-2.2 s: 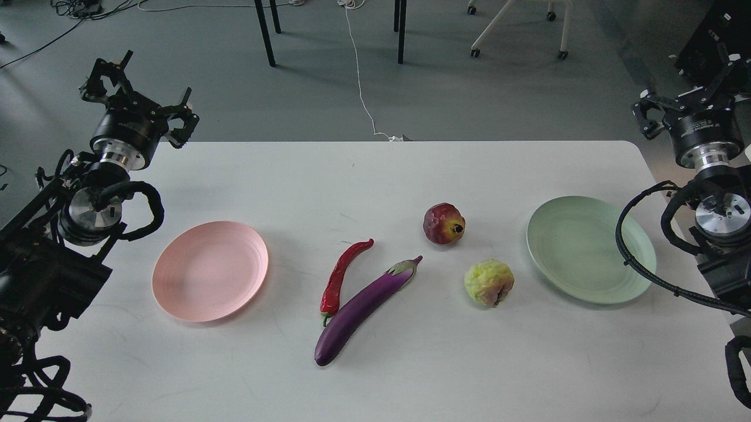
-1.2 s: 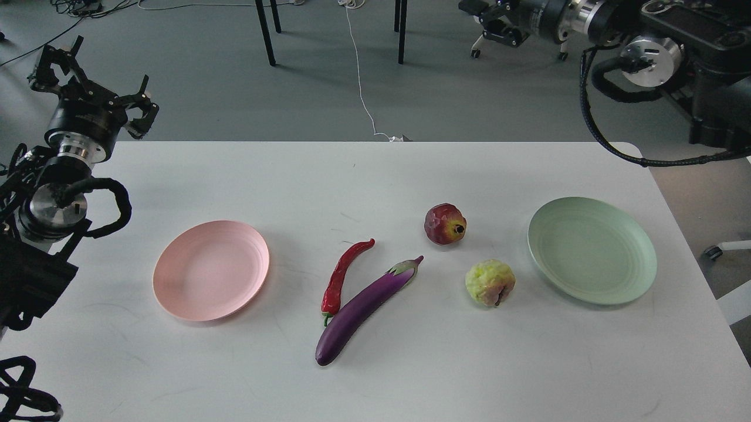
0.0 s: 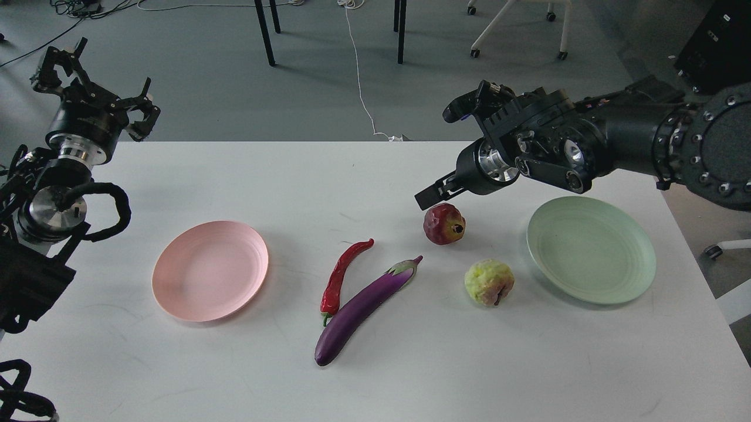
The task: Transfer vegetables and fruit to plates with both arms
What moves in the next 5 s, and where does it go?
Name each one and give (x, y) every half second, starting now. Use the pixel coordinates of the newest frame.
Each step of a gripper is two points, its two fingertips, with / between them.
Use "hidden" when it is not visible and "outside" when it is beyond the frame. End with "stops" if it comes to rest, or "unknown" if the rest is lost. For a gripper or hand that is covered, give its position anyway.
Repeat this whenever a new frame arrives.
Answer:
dark red pomegranate: (445, 224) (454, 212) (465, 196) (477, 181) (567, 195) (594, 218) (611, 232) stops
yellow-green round fruit: (489, 282) (489, 282) (489, 282) (489, 282) (489, 282) (489, 282) (489, 282) (489, 280) (489, 258) (535, 247) (568, 239)
robot's left gripper: (86, 42)/(146, 77) (84, 44)/(144, 78) (83, 44)/(143, 78) (76, 41)/(137, 76) (84, 44)/(144, 78) (82, 42)/(143, 77) (78, 41)/(139, 76) (78, 43)/(139, 77) (79, 44)/(139, 79) (67, 38)/(129, 73) (84, 25)/(146, 63)
robot's right gripper: (421, 204)/(459, 185) (438, 222)/(469, 209) (445, 225)/(460, 219) (478, 184)/(495, 175) (592, 226)/(620, 215) (587, 227)/(629, 211) (487, 229)/(523, 212) (470, 277)/(504, 260) (485, 264)/(502, 255) (551, 239)/(575, 230) (558, 239)/(599, 232)

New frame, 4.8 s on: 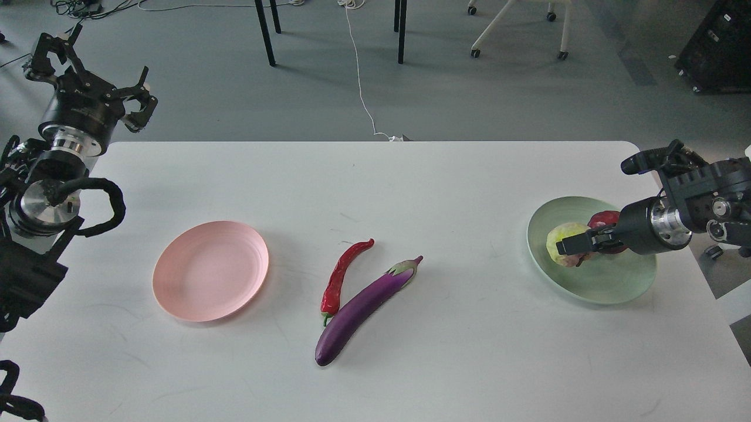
yellow-green round fruit: (569, 244) (562, 237) (554, 240) stops
purple eggplant: (365, 308) (365, 308) (365, 308) (365, 308) (366, 308) (366, 308) (370, 293) (241, 239) hidden hidden hidden
robot's left gripper: (81, 29)/(143, 66) (88, 18)/(150, 57) (188, 35)/(207, 87) (350, 180)/(320, 167) (396, 305)/(375, 271) (376, 312)/(370, 305) (377, 300)/(376, 299) (245, 234)/(242, 231) (213, 266)/(190, 249) (227, 242)/(200, 223) (372, 239)/(349, 215)
robot's right gripper: (560, 254)/(600, 244) (569, 205)/(610, 204) (623, 8)/(640, 46) (690, 11)/(652, 65) (679, 81)/(627, 123) (678, 107)/(626, 145) (680, 104)/(626, 142) (692, 106)/(638, 143) stops

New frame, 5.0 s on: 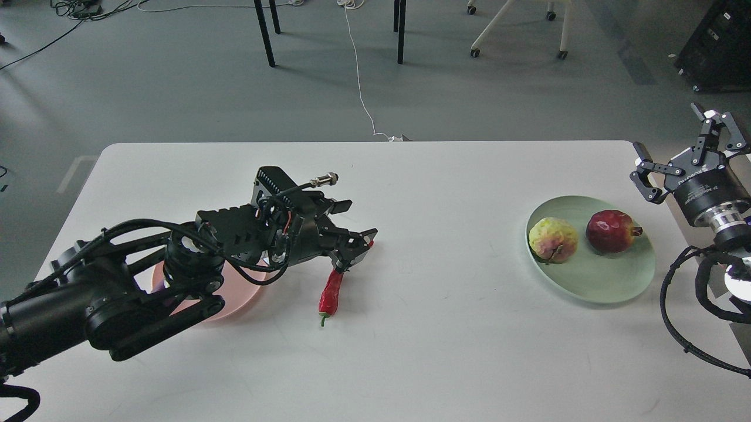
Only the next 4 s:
red chili pepper: (339, 278) (339, 278) (335, 275) (305, 254) (269, 263) (233, 272) stops
robot's left gripper: (370, 236)/(347, 212) (357, 278)/(338, 257) (340, 283)/(337, 280) (301, 260)/(297, 256) (251, 263)/(243, 256) (248, 273)/(218, 250) (250, 180)/(211, 185) (213, 34)/(225, 85) (110, 9)/(166, 54)
robot's right gripper: (692, 105)/(639, 141) (678, 109)/(625, 144) (675, 102)/(622, 137) (675, 103)/(622, 137) (672, 105)/(619, 139) (675, 110)/(622, 144) (676, 110)/(623, 143) (697, 66)/(634, 97) (684, 50)/(623, 83)

